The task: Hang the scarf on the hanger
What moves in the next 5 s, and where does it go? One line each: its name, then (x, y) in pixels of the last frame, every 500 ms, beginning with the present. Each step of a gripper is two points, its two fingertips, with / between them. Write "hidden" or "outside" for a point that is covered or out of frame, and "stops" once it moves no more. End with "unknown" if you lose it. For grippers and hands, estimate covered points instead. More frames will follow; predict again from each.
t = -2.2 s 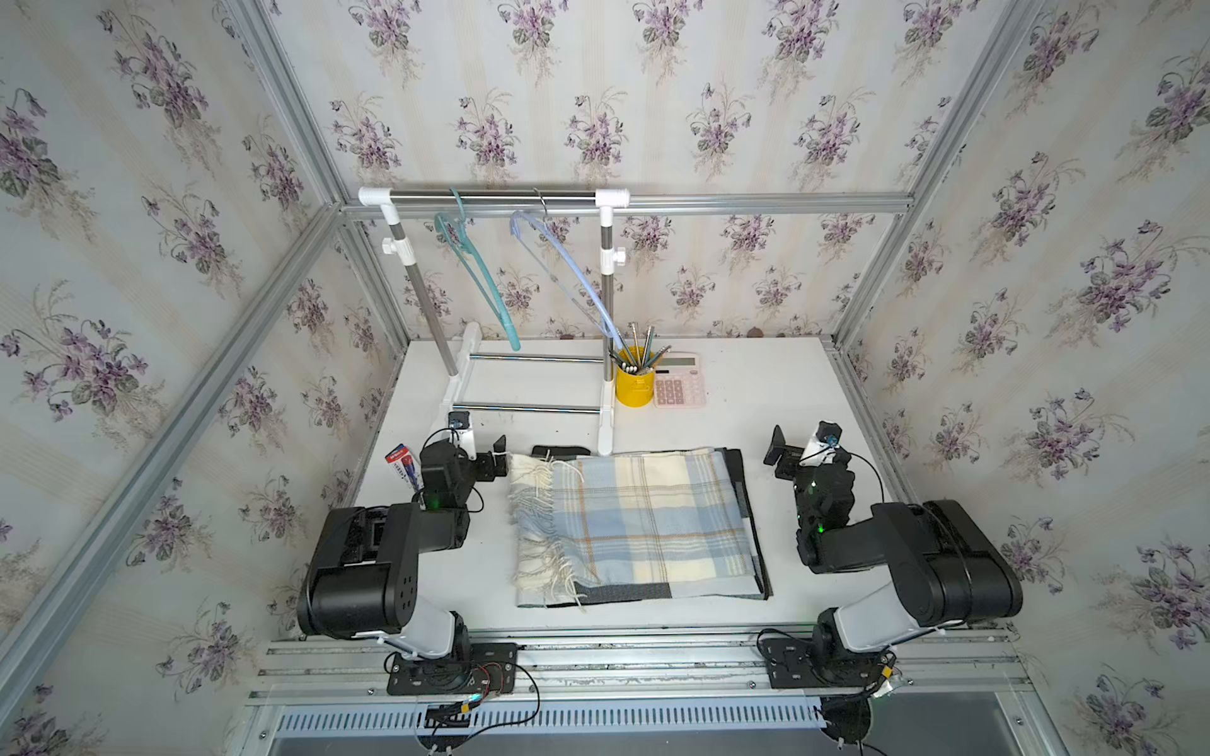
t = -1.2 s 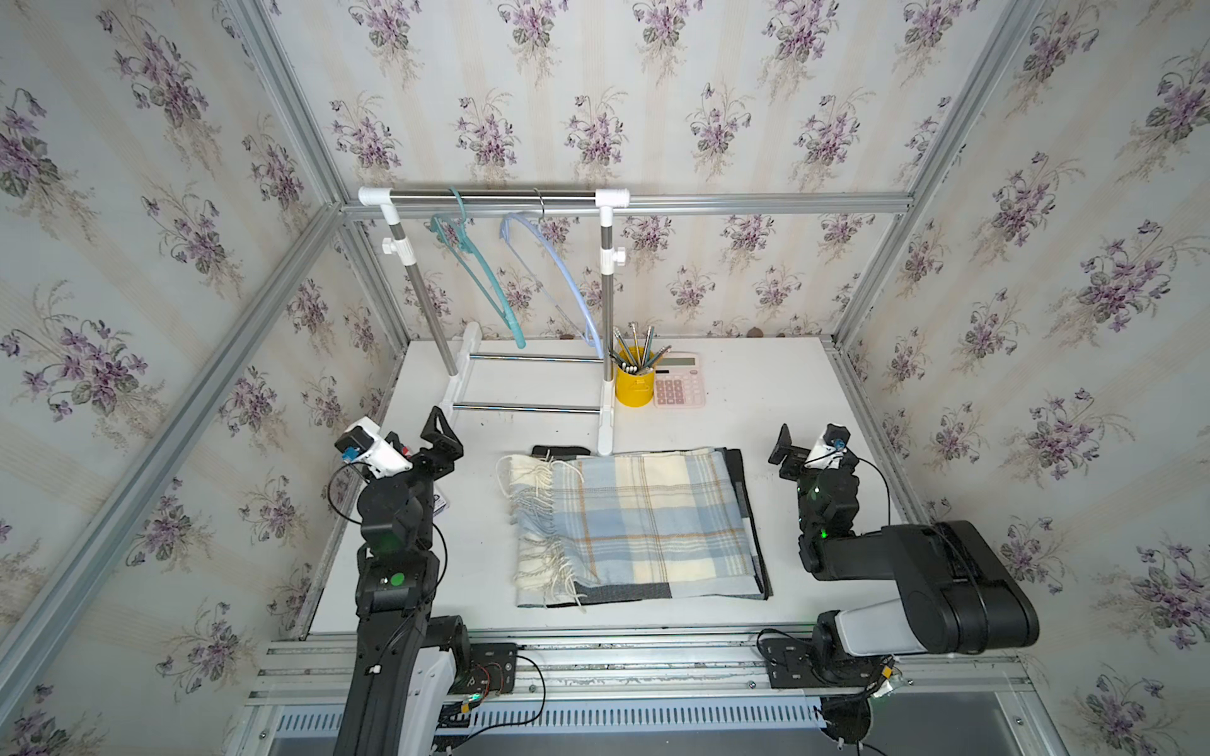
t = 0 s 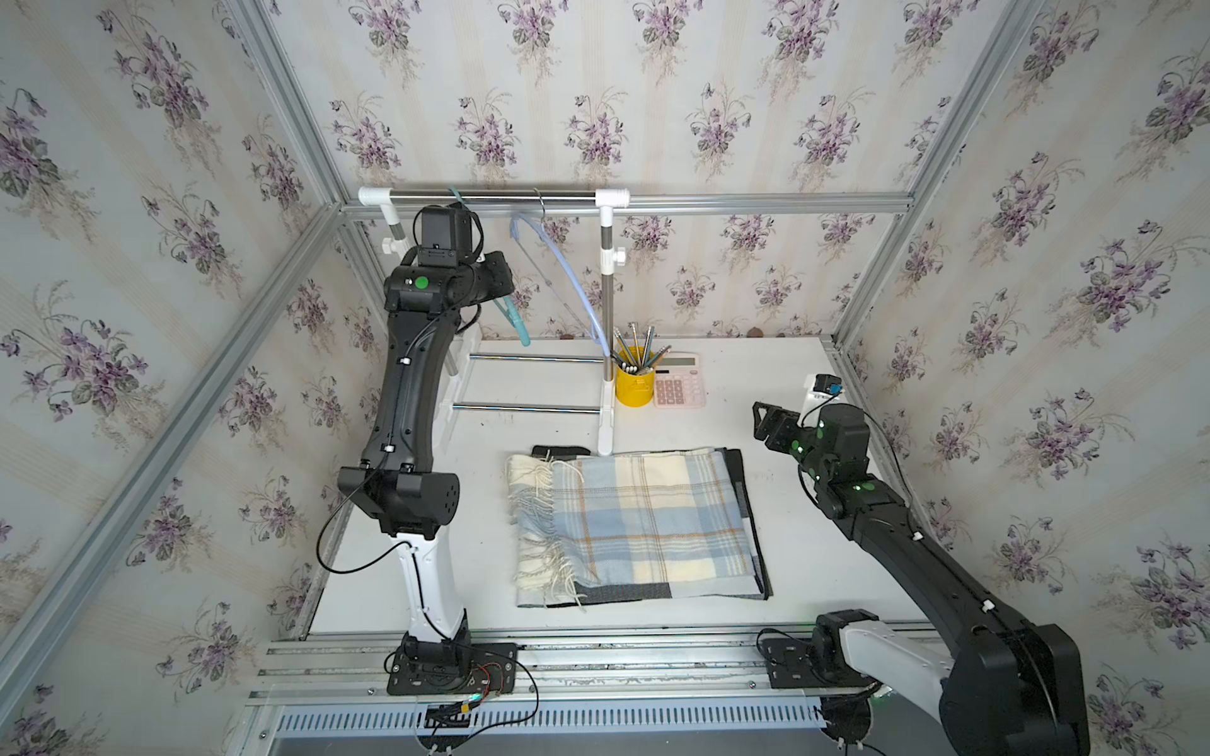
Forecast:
teal hanger: (482, 274) (483, 289) (488, 318) (585, 481) (630, 521) (639, 520) (634, 520) (621, 522) (611, 522) stops
blue and cream plaid scarf: (631, 524) (631, 524) (631, 524) (631, 524) (631, 524) (627, 523) (612, 522) (600, 521) stops
robot's left gripper: (490, 278)/(510, 272) (494, 272)/(498, 271) (512, 343)/(515, 343) (604, 515)/(605, 515) (656, 545)/(658, 545) (653, 540)/(655, 540) (646, 541)/(648, 541) (622, 539)/(631, 539) (612, 544)/(616, 544) stops
robot's right gripper: (756, 405)/(790, 414) (752, 410)/(784, 419) (751, 412)/(783, 421) (739, 451)/(760, 456) (726, 495)/(743, 501) (716, 502)/(717, 503) (638, 514)/(640, 514) (618, 513)/(620, 513) (608, 495)/(609, 496) (604, 484)/(605, 484) (600, 486)/(605, 486)

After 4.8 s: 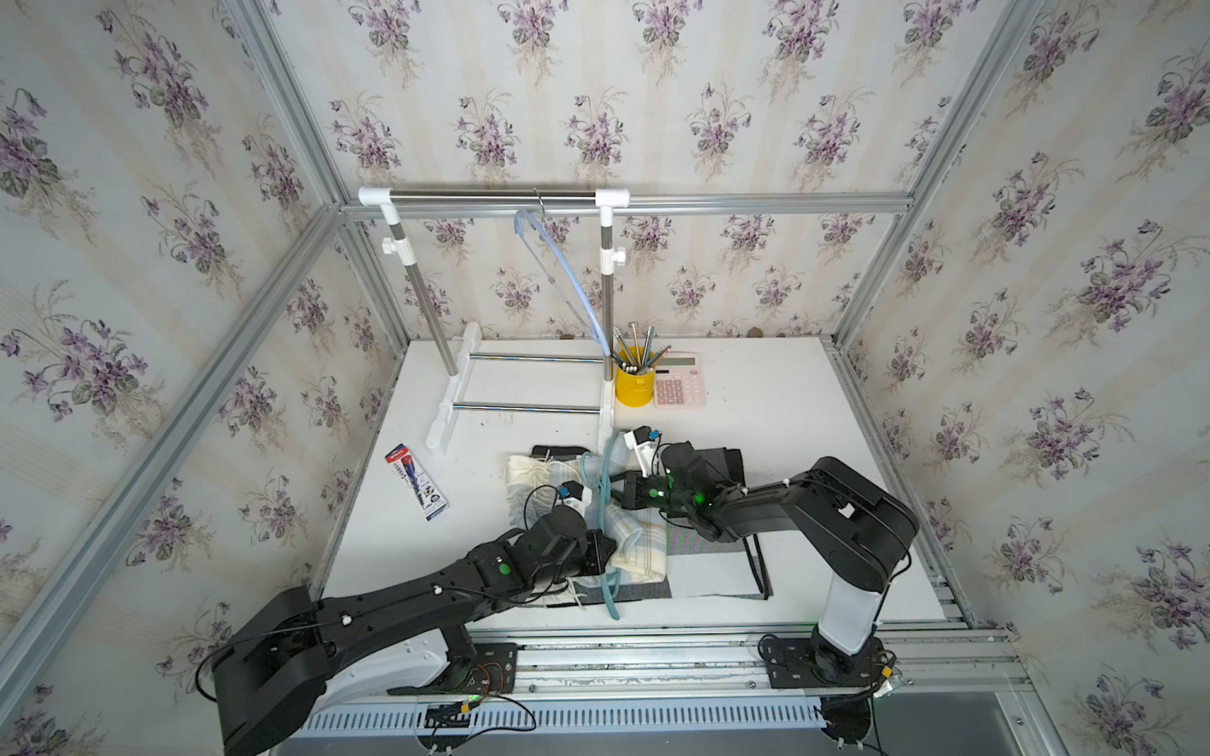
teal hanger: (607, 524) (607, 518) (609, 524) (611, 525) (613, 525) (619, 523) (630, 521) (640, 517) stops
robot's left gripper: (611, 547)/(615, 547) (616, 548)/(620, 547) (616, 550)/(620, 549) (619, 551)/(623, 551) (620, 549)/(624, 549) (618, 552)/(642, 555) (633, 555)/(660, 562) (629, 550)/(655, 558) (565, 508)/(598, 504) (586, 511)/(611, 509) (602, 502)/(604, 502)
robot's right gripper: (599, 485)/(600, 485) (605, 479)/(618, 477) (615, 528)/(616, 528) (606, 519)/(607, 519) (607, 471)/(608, 472) (657, 468)/(672, 473) (655, 465)/(669, 472) (656, 465)/(670, 471) (668, 477)/(675, 479) stops

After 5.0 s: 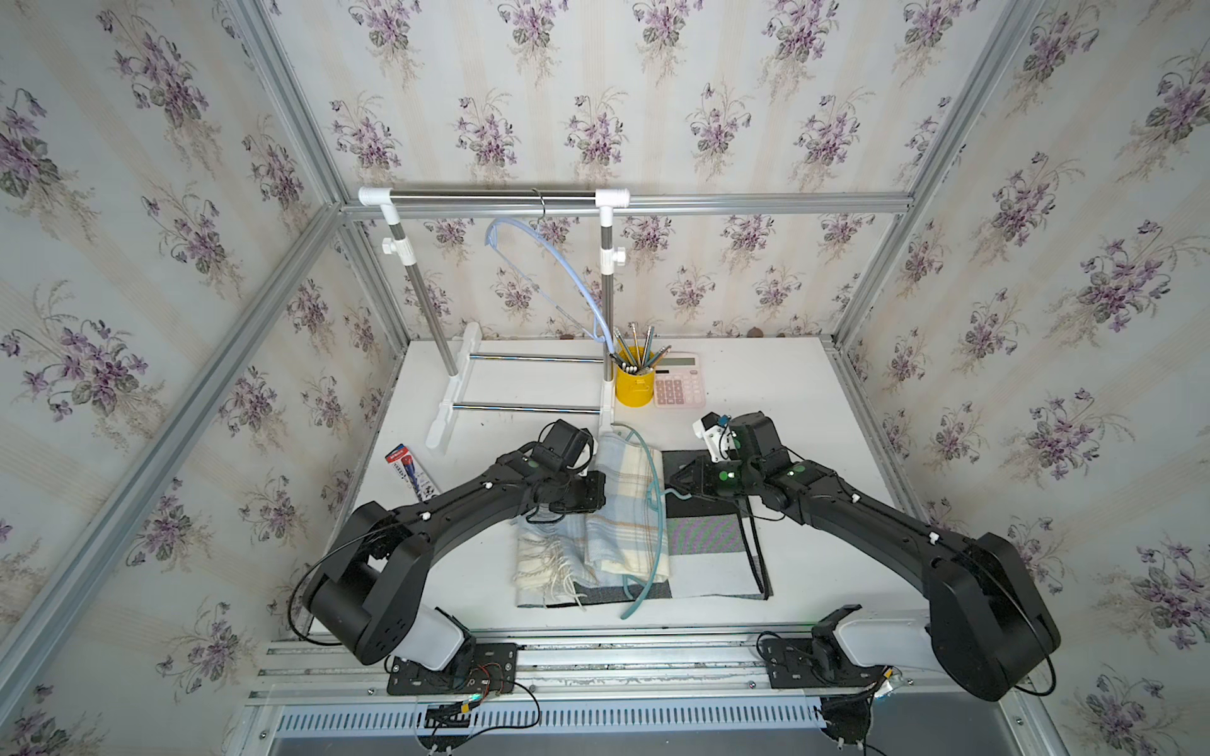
teal hanger: (645, 514) (640, 511) (633, 508) (634, 496) (647, 461) (658, 466) (657, 456) (663, 457) stops
blue and cream plaid scarf: (592, 518) (588, 516) (577, 514) (576, 512) (595, 482) (609, 490) (613, 480) (611, 478) (605, 479) (607, 483) (605, 473)
robot's left gripper: (603, 502)/(603, 502) (594, 498)/(595, 498) (540, 505)/(542, 504) (532, 521)/(534, 520) (553, 494)/(555, 494) (572, 517)/(573, 516) (590, 503)/(591, 503) (584, 495)/(585, 495) (567, 487)/(568, 487) (562, 509)/(563, 508) (560, 491)/(562, 490)
robot's right gripper: (670, 481)/(672, 481) (663, 472)/(666, 473) (659, 473)/(661, 475) (660, 453)/(661, 454) (680, 405)/(681, 407) (684, 405)/(686, 406) (687, 384)/(689, 386) (690, 401)/(692, 402) stops

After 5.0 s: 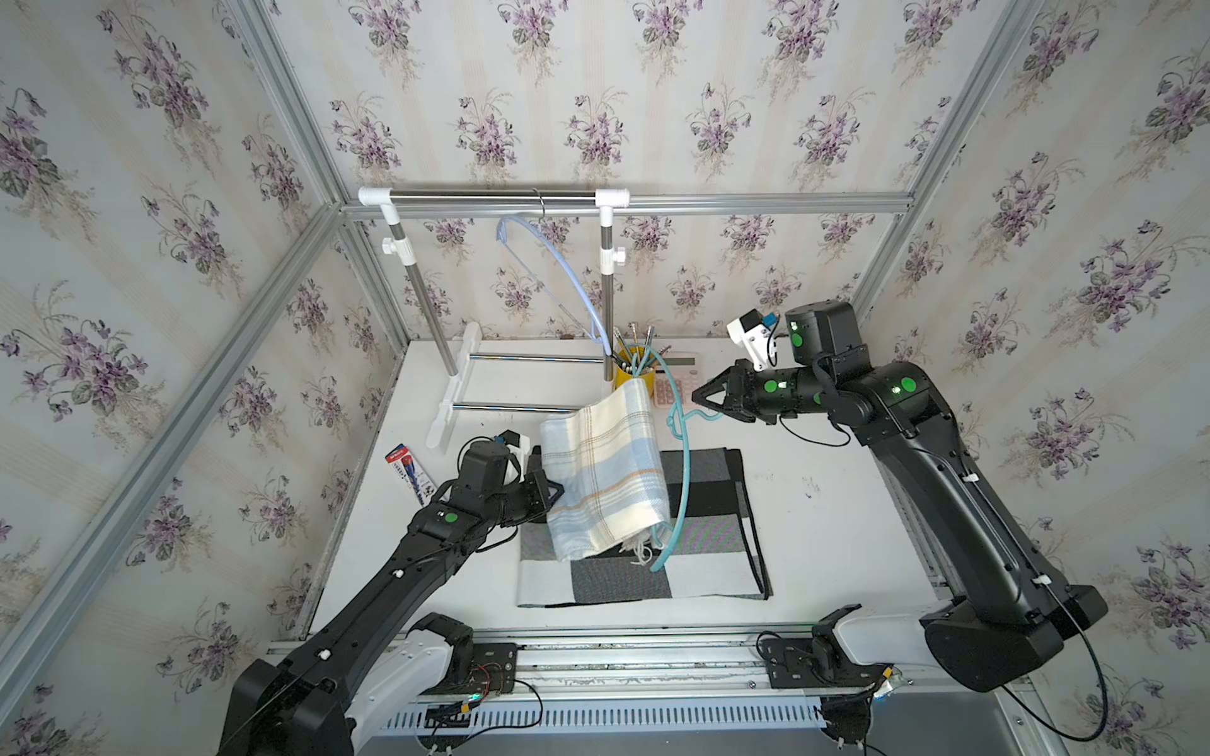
teal hanger: (667, 450) (666, 452) (669, 458) (667, 459) (663, 461) (626, 470) (590, 479) (541, 456) (506, 359) (471, 306) (459, 290)
blue and cream plaid scarf: (605, 472) (605, 474) (637, 484) (649, 484) (648, 484) (630, 487) (611, 490) (566, 467) (514, 408) (477, 363) (473, 347)
robot's left gripper: (561, 491)/(562, 490) (556, 475)/(557, 474) (518, 456)/(541, 449) (636, 486)/(666, 502) (681, 499)/(701, 508) (682, 514)/(685, 516) (647, 563)/(649, 564) (568, 479)/(570, 479) (530, 372)/(532, 370) (485, 303)/(486, 301) (475, 291)/(476, 289)
robot's right gripper: (694, 397)/(696, 398) (693, 401)/(696, 402) (693, 402)/(695, 403) (692, 406)/(694, 408) (692, 408)/(695, 409) (688, 413)/(696, 417) (713, 392)/(745, 383) (705, 395)/(736, 384) (701, 406)/(727, 394) (692, 414)/(714, 404) (684, 416)/(703, 410)

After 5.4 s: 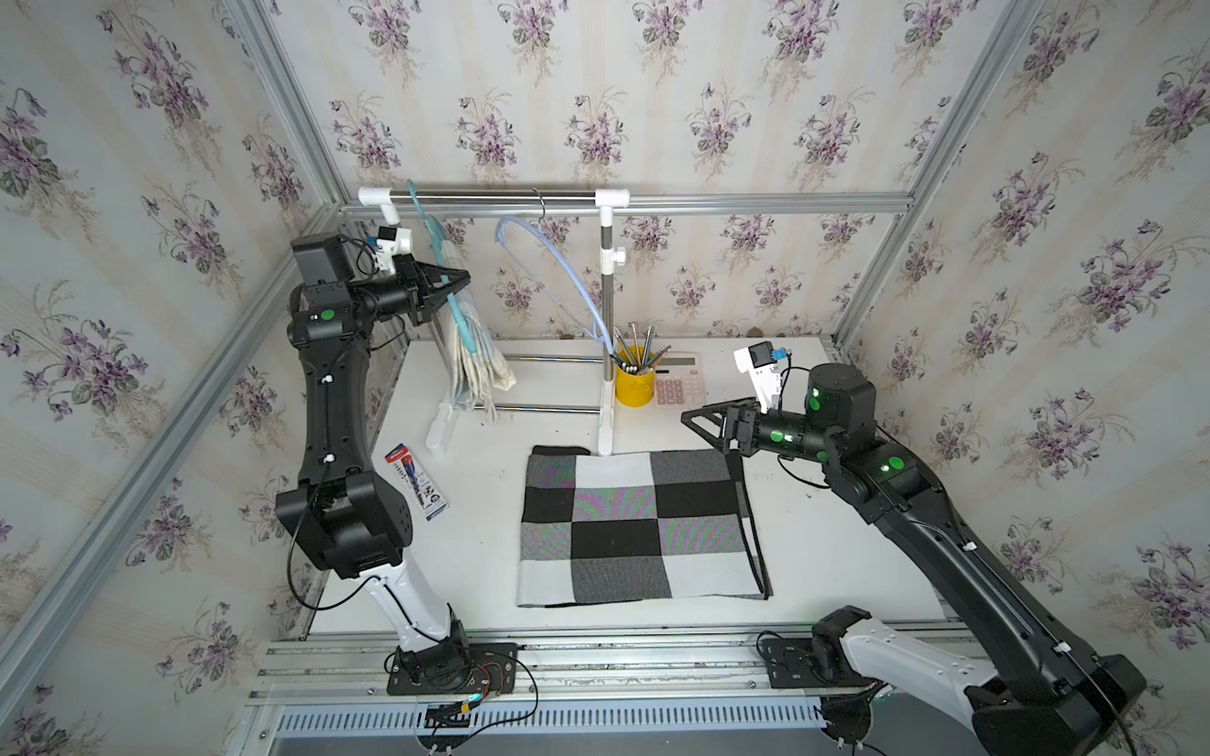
light blue hanger: (558, 278) (558, 278) (558, 278) (559, 278) (560, 278) (560, 279) (560, 280) (560, 280) (561, 279) (565, 280) (609, 368)
robot's left gripper: (468, 276)/(468, 274) (460, 289)/(460, 286) (465, 302)/(465, 300) (457, 259)/(456, 256) (461, 294)/(459, 270) (375, 335)/(390, 303) (457, 485)/(475, 463) (473, 492)/(490, 472) (476, 490)/(491, 470) (478, 489)/(492, 469) (505, 513)/(524, 493)
robot's right gripper: (683, 417)/(702, 411) (681, 417)/(701, 412) (679, 418)/(698, 414) (680, 419)/(698, 414) (681, 422)/(699, 417) (686, 414)/(714, 407) (614, 364)/(645, 345) (570, 305)/(602, 290) (562, 298)/(568, 295) (571, 298)/(576, 296) (631, 406)/(635, 404)

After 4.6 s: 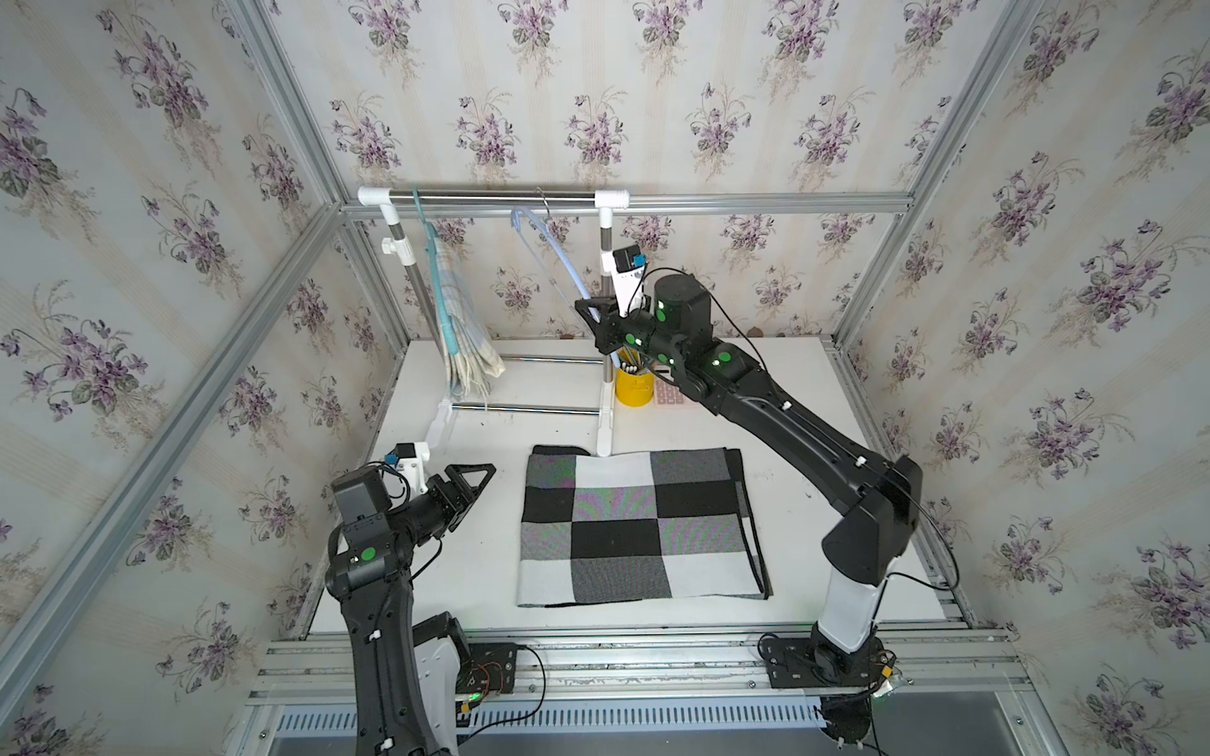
light blue hanger: (567, 282) (610, 378) (619, 454) (632, 487) (630, 494) (627, 507) (626, 498) (622, 508) (619, 515) stops
robot's left gripper: (480, 489)/(494, 469) (511, 523)/(529, 504) (519, 537)/(540, 522) (535, 534)/(536, 533) (571, 494)/(573, 493) (651, 504)/(653, 504) (644, 509)/(670, 512) (633, 504)/(658, 509) (588, 552)/(606, 553) (649, 548)/(650, 548) (653, 535)/(670, 538)
robot's right gripper: (576, 304)/(581, 302) (636, 420)/(640, 419) (643, 494)/(646, 493) (654, 498)/(658, 498) (660, 510)/(663, 510) (664, 533)/(668, 533) (671, 542)/(675, 541) (666, 550)/(670, 549) stops

